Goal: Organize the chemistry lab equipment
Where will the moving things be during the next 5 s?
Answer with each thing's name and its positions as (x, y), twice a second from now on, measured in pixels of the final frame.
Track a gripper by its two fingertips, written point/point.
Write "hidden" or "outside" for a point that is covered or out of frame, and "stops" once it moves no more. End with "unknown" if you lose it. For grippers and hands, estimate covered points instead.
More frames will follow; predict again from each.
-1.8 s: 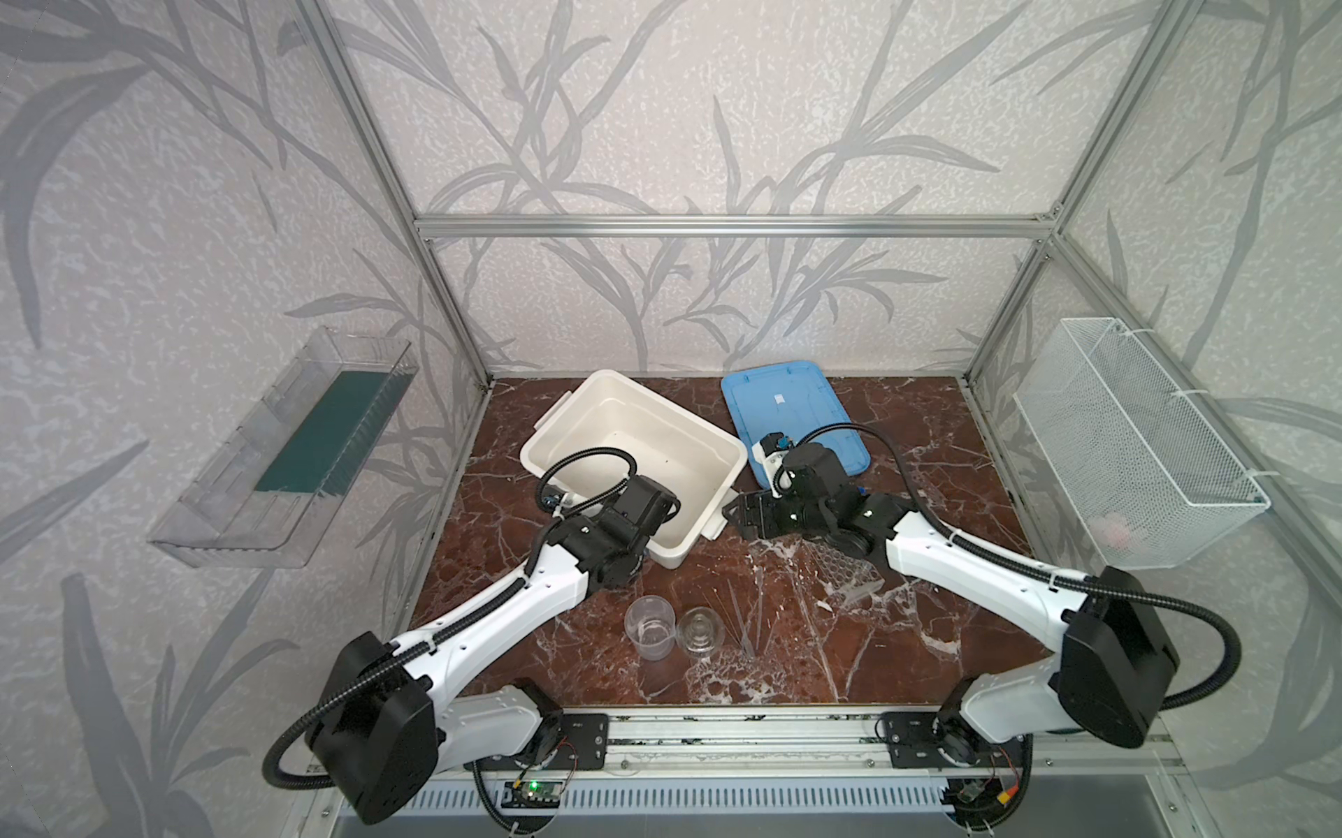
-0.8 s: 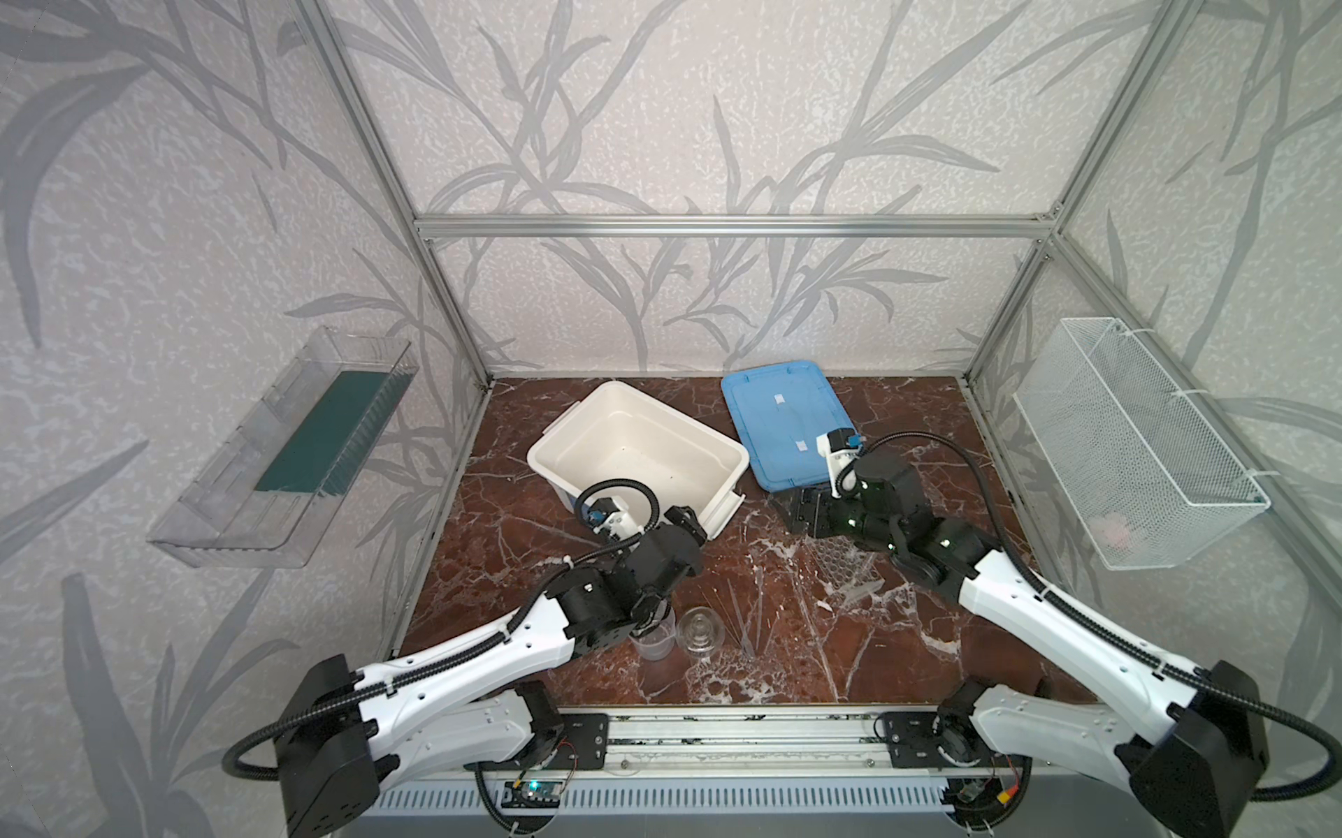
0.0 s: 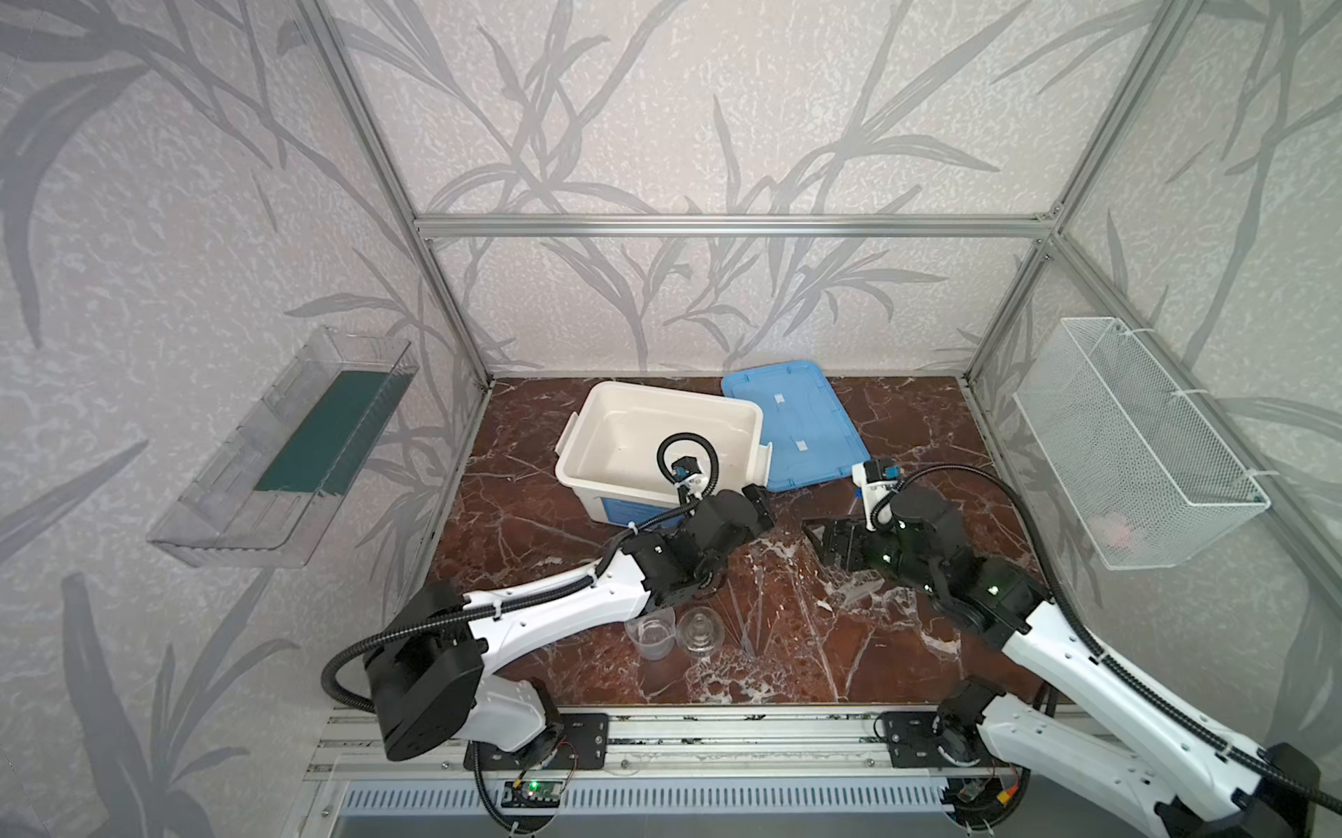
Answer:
robot's left gripper: (720, 513)/(765, 491) (667, 500)/(720, 505) (611, 584)/(671, 582) (622, 611)/(679, 599) (621, 628)/(675, 615) (633, 627)/(672, 616) (629, 574)/(670, 567) (615, 436)/(656, 429) (616, 427)/(649, 419) (613, 464)/(644, 457) (607, 479)/(640, 469)
robot's right gripper: (805, 523)/(842, 519) (803, 547)/(845, 531) (801, 565)/(842, 545) (796, 569)/(837, 549) (795, 572)/(836, 552) (794, 575)/(835, 556) (785, 563)/(824, 544) (752, 506)/(790, 492) (692, 480)/(732, 471) (678, 472)/(718, 465) (682, 476)/(723, 469)

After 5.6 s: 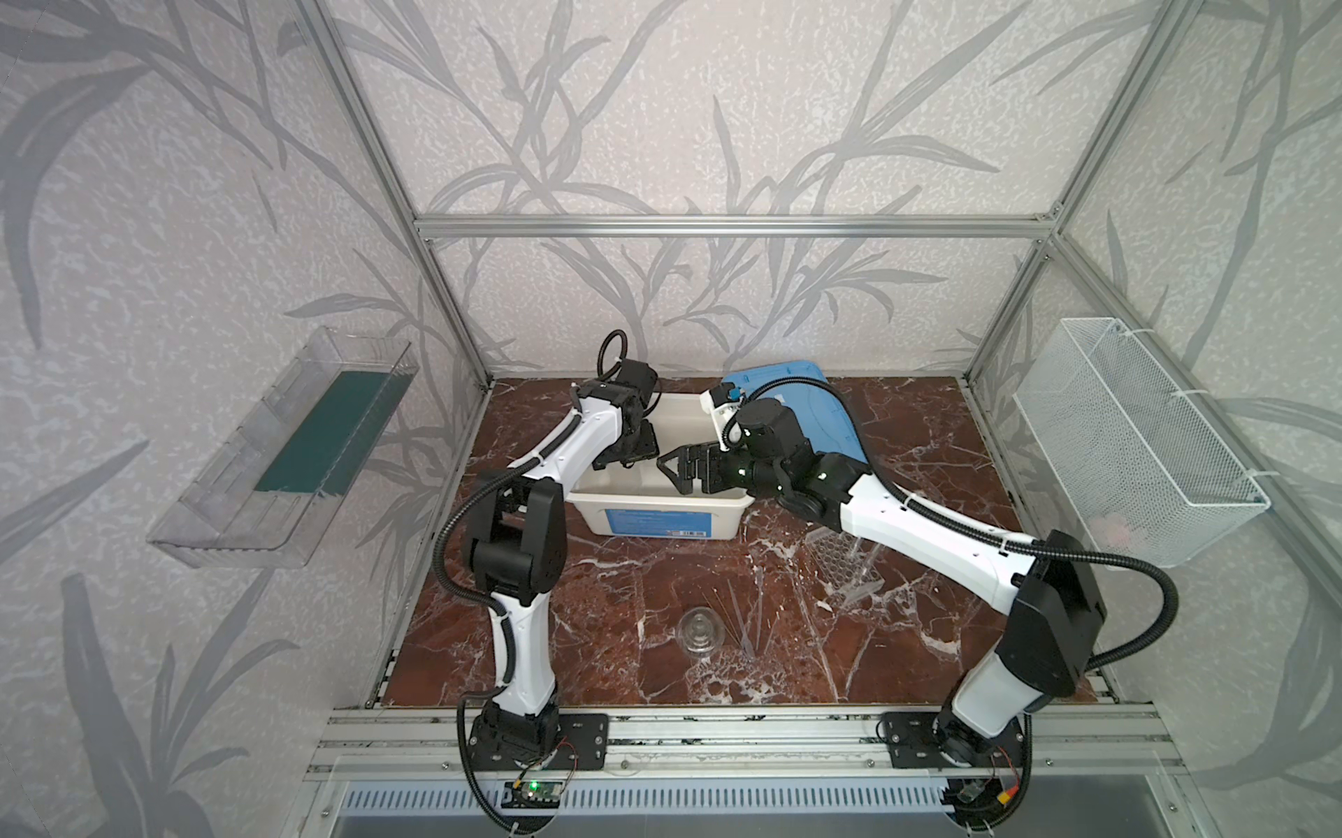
robot's left gripper: (608, 461)/(643, 452) (609, 458)/(643, 450) (607, 467)/(651, 456) (598, 429)/(646, 415) (604, 412)/(659, 408) (654, 586)/(707, 607) (678, 615)/(730, 638) (676, 628)/(723, 646) (677, 627)/(720, 641) (671, 583)/(717, 593) (619, 466)/(665, 463)
robot's right gripper: (659, 462)/(700, 453) (664, 472)/(705, 463) (665, 474)/(705, 466) (668, 473)/(710, 463) (740, 495)/(781, 476) (787, 571)/(826, 548) (784, 583)/(823, 562) (781, 587)/(820, 568) (781, 590)/(820, 571) (773, 578)/(812, 557) (701, 487)/(743, 467)

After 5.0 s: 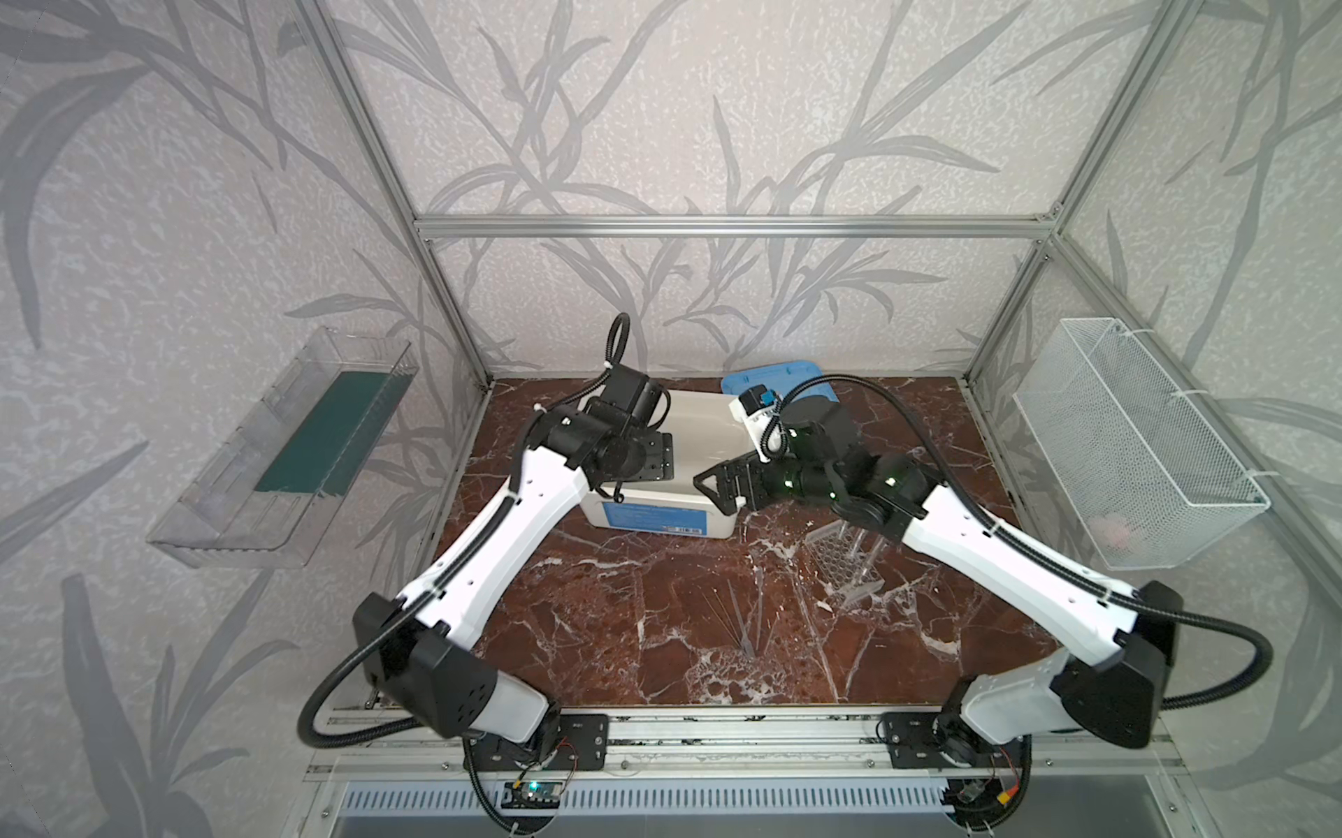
robot's left gripper: (619, 463)/(664, 460) (621, 462)/(661, 461) (619, 494)/(659, 492) (619, 499)/(658, 497) (618, 494)/(657, 492) (620, 500)/(657, 498) (616, 498)/(658, 497) (608, 466)/(658, 461) (617, 429)/(673, 421) (682, 549)/(730, 551) (697, 604)/(731, 592)
robot's right gripper: (696, 482)/(738, 463) (670, 468)/(714, 453) (679, 482)/(721, 466) (681, 477)/(724, 460) (682, 481)/(724, 464) (681, 480)/(724, 464) (681, 481)/(723, 465) (683, 481)/(725, 465) (737, 473)/(780, 450) (786, 570)/(827, 543) (789, 586)/(830, 561)

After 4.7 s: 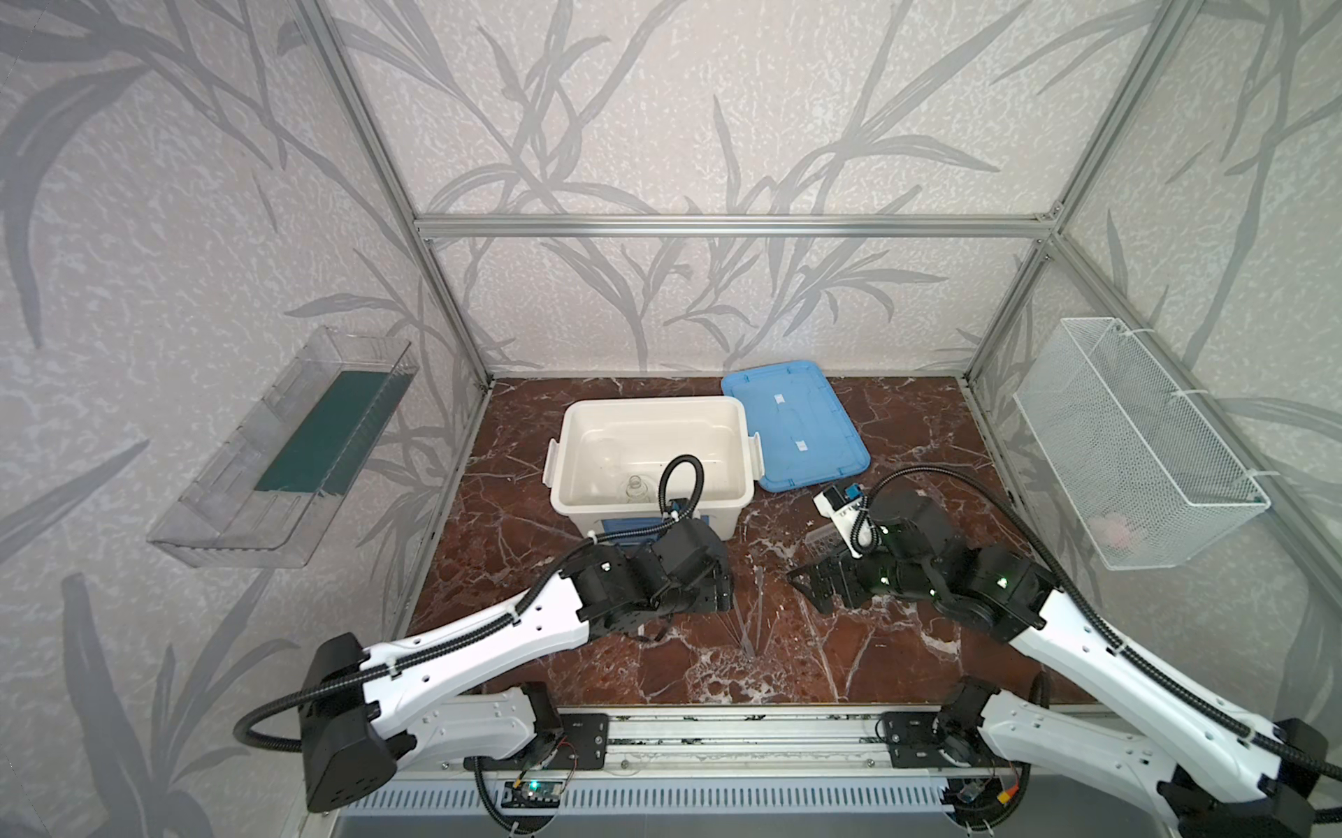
clear test tube: (730, 599) hidden hidden hidden hidden hidden hidden hidden (702, 566) (672, 496) hidden
robot's left gripper: (689, 584)/(733, 580) (701, 611)/(731, 597) (710, 616)/(731, 602) (715, 615)/(729, 605) (711, 619)/(726, 608) (716, 616)/(725, 610) (715, 611)/(715, 611) (707, 597)/(707, 597) (708, 545)/(708, 545) (666, 434)/(666, 434) (664, 455)/(664, 455)
robot's right gripper: (790, 577)/(831, 552) (788, 585)/(828, 560) (793, 588)/(834, 564) (797, 589)/(839, 564) (798, 590)/(840, 565) (799, 590)/(841, 565) (799, 589)/(841, 564) (797, 586)/(839, 561) (776, 548)/(818, 524) (717, 488)/(759, 468) (697, 466)/(739, 453)

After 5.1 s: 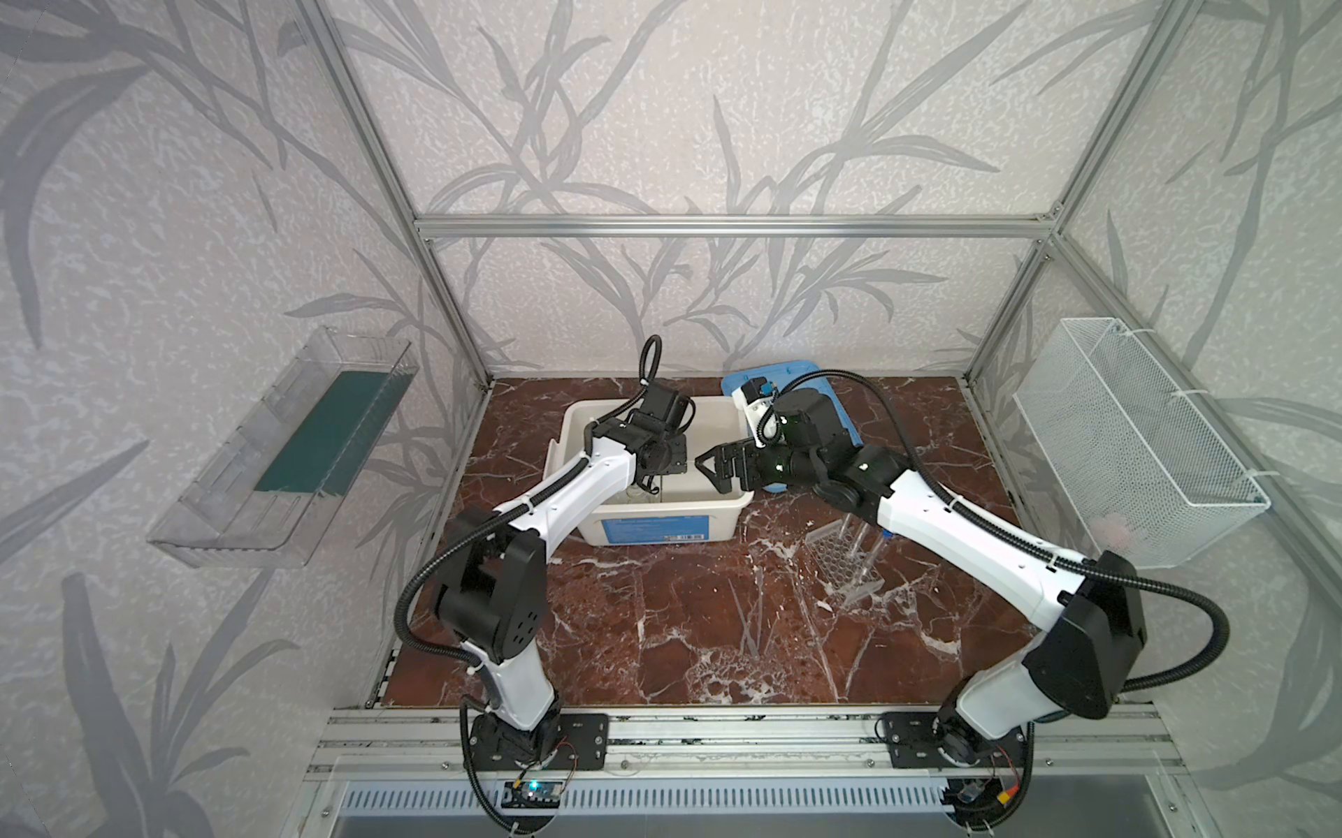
robot's left gripper: (663, 456)/(663, 456) (661, 475)/(661, 475) (664, 486)/(664, 486) (652, 490)/(670, 488) (646, 465)/(680, 460) (638, 422)/(689, 412) (687, 522)/(738, 518) (727, 622)/(761, 615) (741, 645)/(766, 637) (748, 649)/(758, 646) (750, 645)/(750, 645)
robot's right gripper: (698, 461)/(740, 449) (695, 464)/(735, 453) (694, 464)/(734, 453) (694, 466)/(734, 455) (697, 467)/(738, 456) (744, 472)/(786, 457) (792, 535)/(835, 516) (799, 567)/(839, 550) (804, 571)/(844, 554) stops

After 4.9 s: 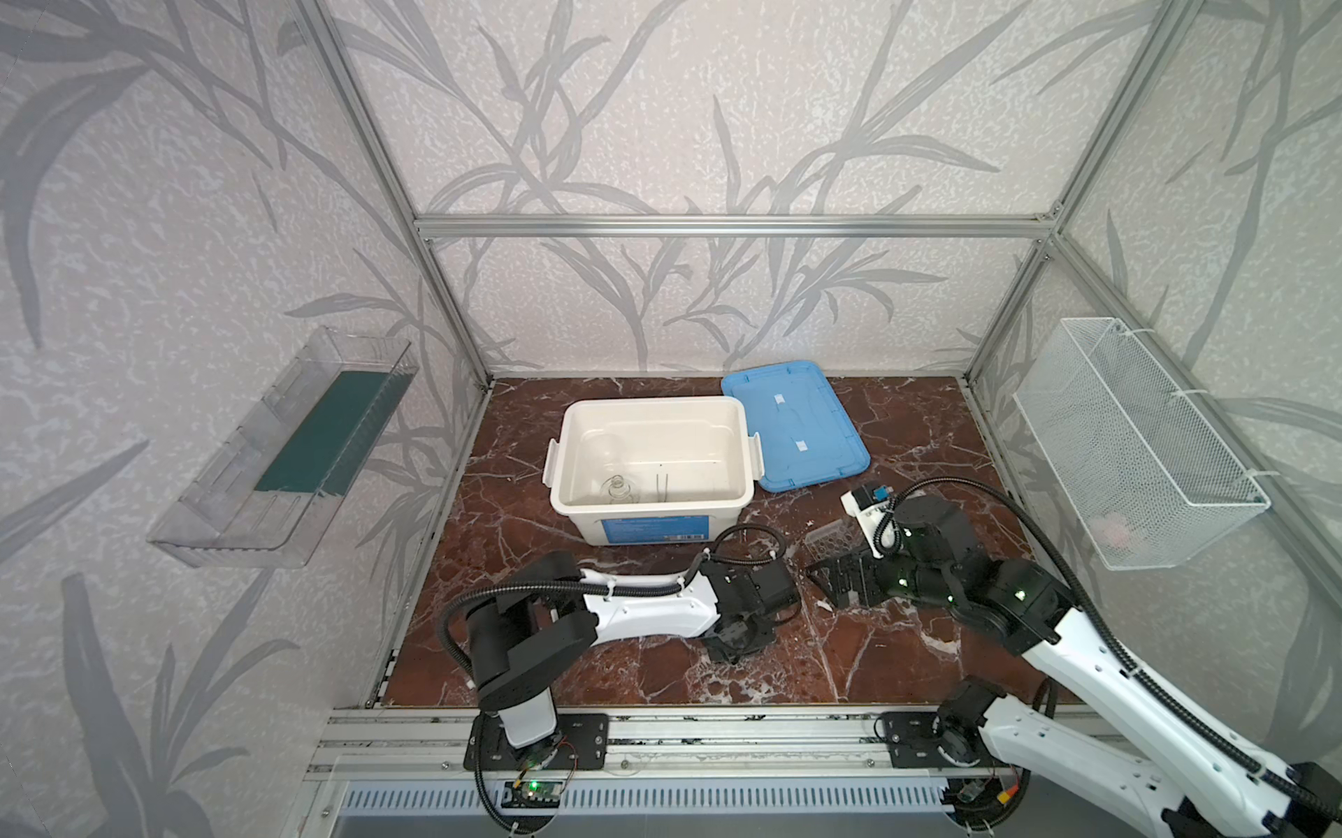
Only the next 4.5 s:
clear plastic pipette: hidden (744, 620) (750, 548) hidden hidden hidden hidden hidden hidden (698, 482)
robot's left gripper: (751, 647)/(751, 647) (740, 623)/(740, 623) (741, 545)/(741, 545) (715, 462)/(715, 462) (722, 485)/(722, 485) (721, 497)/(721, 497) (711, 500)/(725, 498) (687, 467)/(726, 463) (685, 477)/(739, 477) (719, 567)/(756, 570)
robot's right gripper: (808, 572)/(849, 555) (815, 566)/(857, 549) (804, 536)/(847, 520) (751, 482)/(792, 469) (752, 472)/(793, 463) (751, 467)/(791, 459) (747, 470)/(787, 462) (749, 471)/(789, 464) (793, 491)/(836, 480) (819, 538)/(862, 526)

